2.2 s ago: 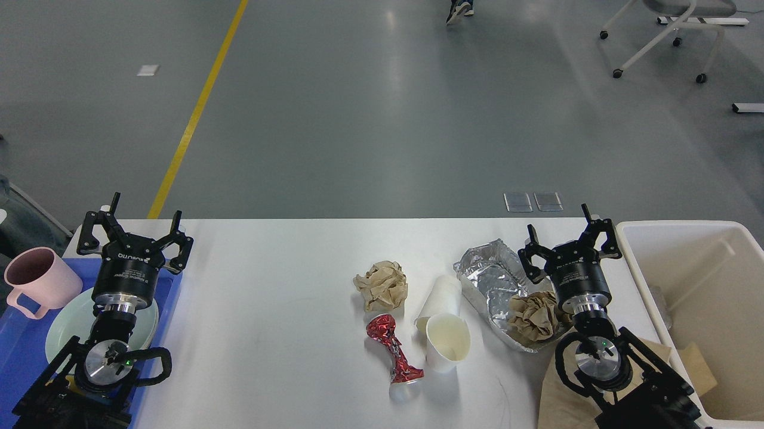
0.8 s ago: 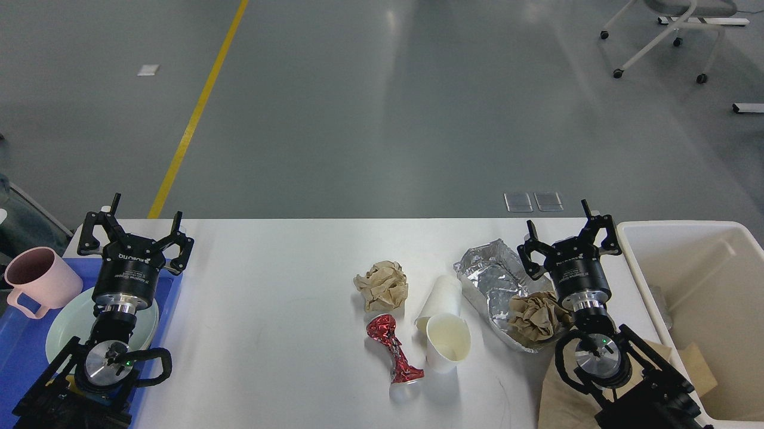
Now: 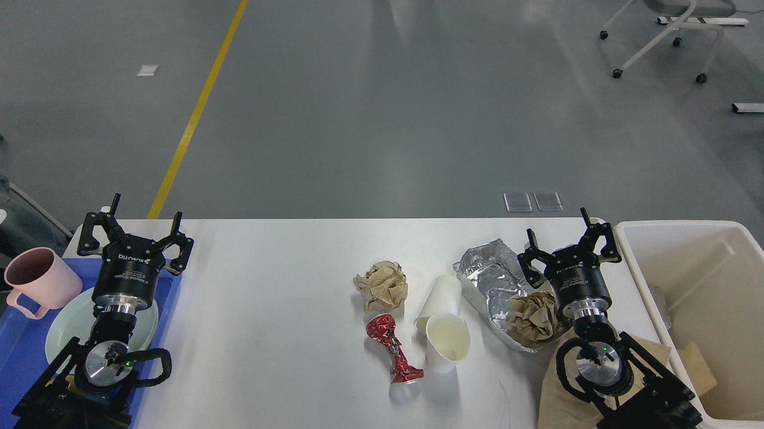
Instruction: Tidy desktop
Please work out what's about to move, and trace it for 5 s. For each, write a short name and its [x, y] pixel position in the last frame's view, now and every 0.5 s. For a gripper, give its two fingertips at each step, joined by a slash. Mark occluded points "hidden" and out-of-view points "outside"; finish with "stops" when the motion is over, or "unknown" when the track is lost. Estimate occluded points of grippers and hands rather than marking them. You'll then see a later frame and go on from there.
robot's right gripper: [583, 208]/[534, 227] [584, 202]/[535, 221] [566, 162]/[534, 203] [497, 183]/[526, 216] [513, 239]/[574, 239] [580, 265]/[658, 257] [623, 278]/[701, 283] [657, 348]/[721, 365] [622, 379]/[678, 403] [619, 402]/[619, 402] [620, 409]/[620, 409]

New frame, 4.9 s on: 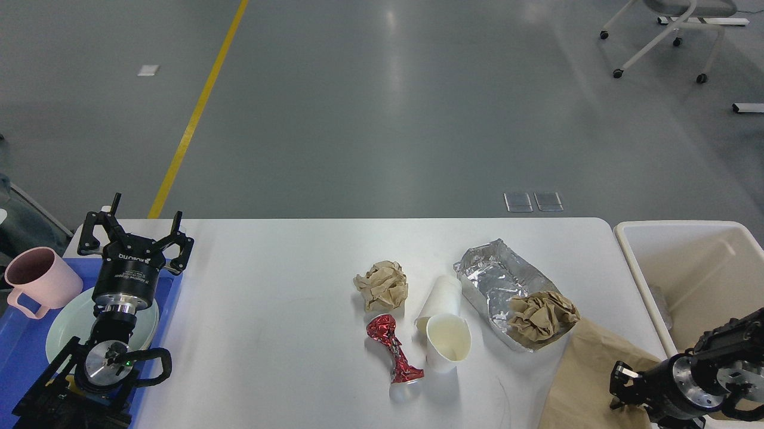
flat brown paper bag: [600, 380] [599, 380] [650, 364] [695, 311] [718, 273] [742, 283] [731, 315] [724, 330] [720, 341] [712, 350] [701, 358]
robot's right gripper: [620, 408]/[620, 408] [622, 407]/[622, 407] [678, 379]/[678, 379] [744, 315]/[744, 315] outside outside outside [759, 348]/[759, 348] [741, 361]/[744, 364] [725, 342]/outside [719, 325]/outside

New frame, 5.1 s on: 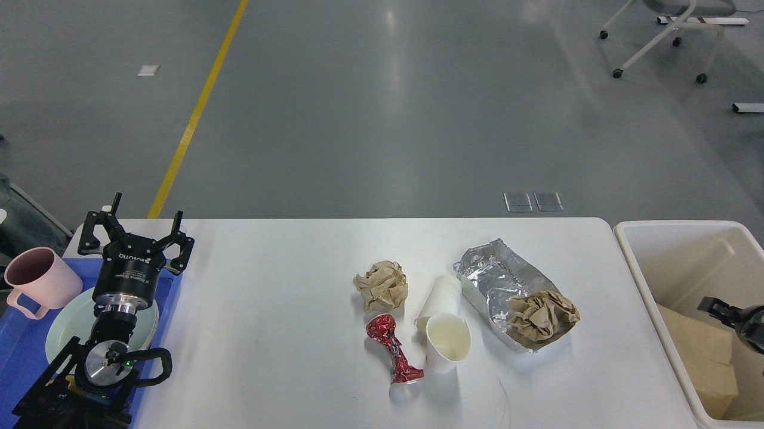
aluminium foil tray: [511, 296] [511, 296] [511, 296] [511, 296] [511, 296] [511, 296] [511, 296] [511, 295] [510, 295] [512, 294] [520, 273]
crumpled brown paper: [542, 316] [542, 316] [542, 316] [542, 316] [542, 316] [542, 316] [542, 316] [540, 315] [539, 312] [541, 311] [551, 285]
robot's right gripper: [718, 311]/outside [668, 253]/[732, 264] [599, 214]/[676, 216] [575, 240]/[655, 240] [547, 248]/[620, 249] [508, 306]/[560, 319] [533, 329]/[568, 357] [527, 336]/[553, 365] [530, 350]/[530, 350] [529, 348]/[529, 348] [540, 322]/[540, 322]

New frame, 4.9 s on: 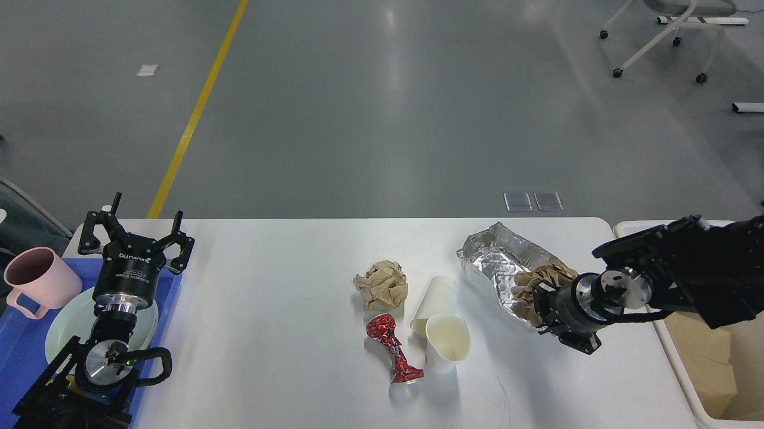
aluminium foil tray: [517, 276] [549, 241] [563, 242] [644, 250] [735, 273] [732, 317] [720, 324] [720, 325] [676, 310] stops
crumpled brown paper: [547, 291] [589, 236] [545, 232] [622, 234] [731, 253] [711, 294] [676, 299] [676, 301] hidden hidden hidden
robot's right gripper: [538, 328]/[538, 328] [595, 289]/[595, 289] [630, 281]/[630, 281] [682, 299]/[682, 299] outside outside [739, 379]/[739, 379] [725, 356]/[761, 402] [741, 345]/outside [715, 291]/outside [631, 223]/[697, 217]

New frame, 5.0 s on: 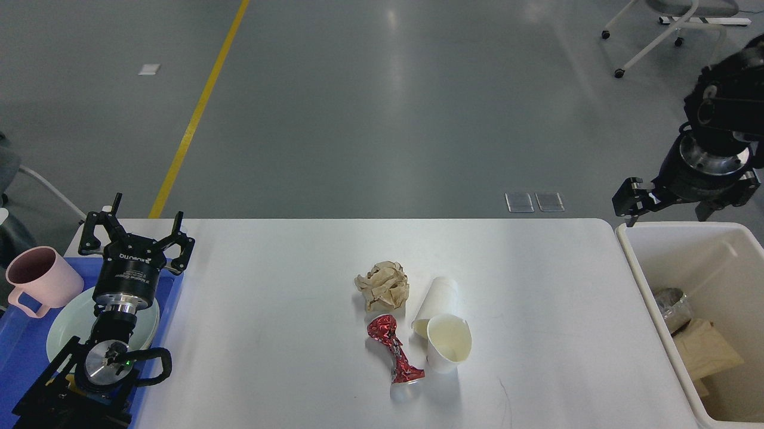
white paper cup: [446, 343] [446, 343] [446, 343] [446, 343] [446, 343] [447, 342] [450, 335] [455, 334] [520, 252] [588, 254] [671, 225]
white paper cup: [436, 306] [436, 306] [436, 306] [436, 306] [436, 306] [438, 304] [448, 289] [459, 285] [435, 291] [442, 290] [455, 287]
robot's right gripper: [634, 223]/[699, 218] [506, 233]/[577, 229] [493, 245]/[563, 244] [471, 271]/[534, 277] [448, 332]/[499, 342] [460, 355]/[461, 355] [461, 349]/[461, 349] [466, 348]/[466, 348] [533, 266]/[533, 266] [606, 265]/[606, 265] [686, 241]/[686, 241]

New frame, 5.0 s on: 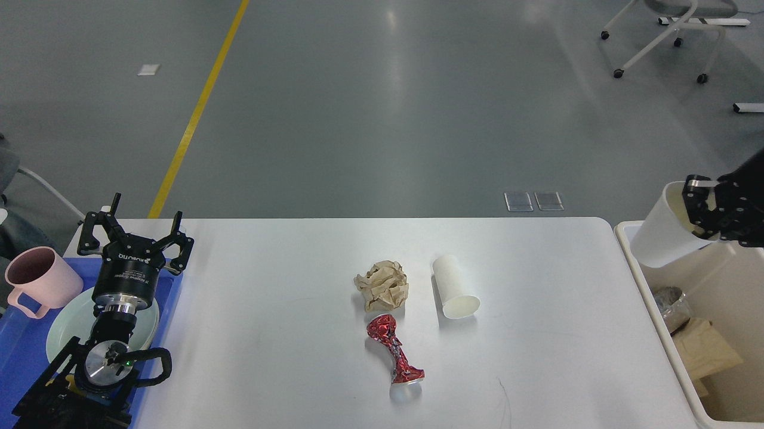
white paper cup: [670, 224] [752, 273] [736, 311] [716, 343] hidden hidden hidden hidden hidden hidden hidden
white paper cup: [455, 287] [439, 291] [439, 289] [446, 288] [451, 287] [446, 289] stops
robot's right gripper: [683, 241]/[683, 241] outside [754, 341]/[754, 341] [718, 355]/[753, 379] [716, 346]/outside [705, 301]/[763, 324] [640, 233]/[708, 240] [569, 218]/[650, 217] [541, 225]/[621, 224] [468, 234]/[530, 227] [439, 260]/[489, 258]

